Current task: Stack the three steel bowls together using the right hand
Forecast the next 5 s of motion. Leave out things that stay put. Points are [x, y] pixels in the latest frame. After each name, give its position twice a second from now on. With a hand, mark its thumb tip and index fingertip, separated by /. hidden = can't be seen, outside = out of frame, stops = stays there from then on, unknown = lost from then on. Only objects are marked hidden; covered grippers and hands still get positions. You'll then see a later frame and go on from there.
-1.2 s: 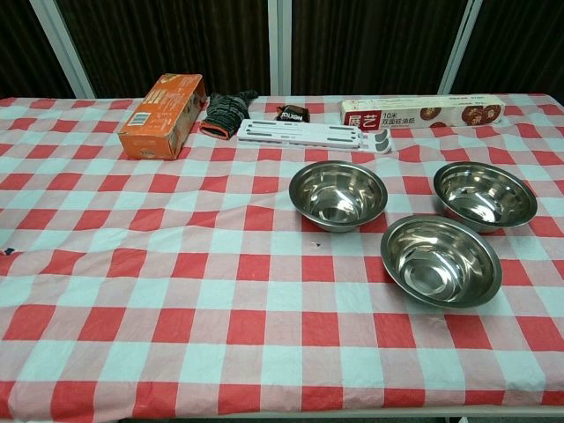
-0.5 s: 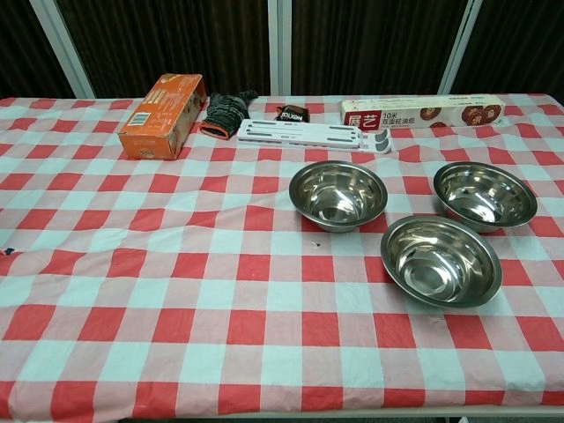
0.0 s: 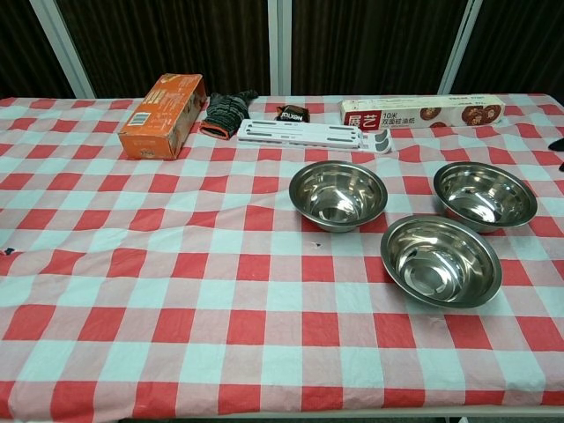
steel bowl: [441, 262] [441, 262] [441, 262] [440, 260] [438, 255] [437, 249] [418, 222] [371, 163] [325, 186] [316, 195] [316, 195]
steel bowl: [337, 197] [337, 197] [337, 197] [337, 197] [337, 197] [337, 197] [337, 197] [337, 197] [326, 197] [316, 197] [316, 197]
right robot hand: [562, 231]/[549, 147] [538, 323]/[477, 250] [487, 318]/[444, 269] [456, 313]/[437, 287] [445, 301]/[443, 289] [442, 292]/[441, 281] [421, 264]/[420, 253] [375, 202]/[372, 192] [348, 220]/[327, 193] [408, 204]/[345, 128] [483, 224]/[442, 156]

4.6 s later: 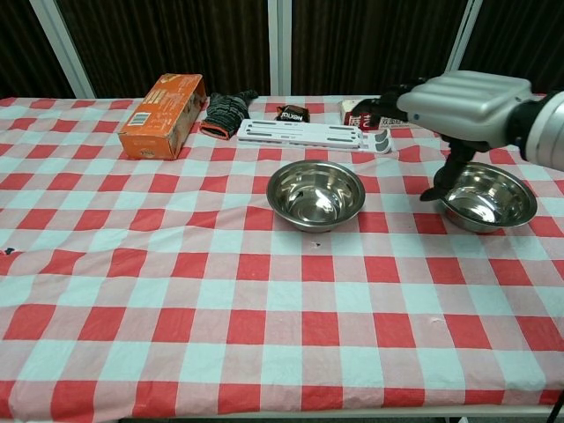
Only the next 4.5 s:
steel bowl: [484, 197] [484, 197] [484, 197] [484, 197] [484, 197] [484, 195] [430, 147] [358, 149] [321, 185] [316, 193]
right robot hand: [421, 198]/[352, 114] [498, 230]/[464, 167] [494, 242]/[475, 196] [479, 240]/[466, 211] [475, 234]/[469, 218] [475, 226]/[471, 213] [423, 182]/[419, 168] [358, 184]/[352, 170] [354, 217]/[317, 150] [496, 189]/[450, 84]

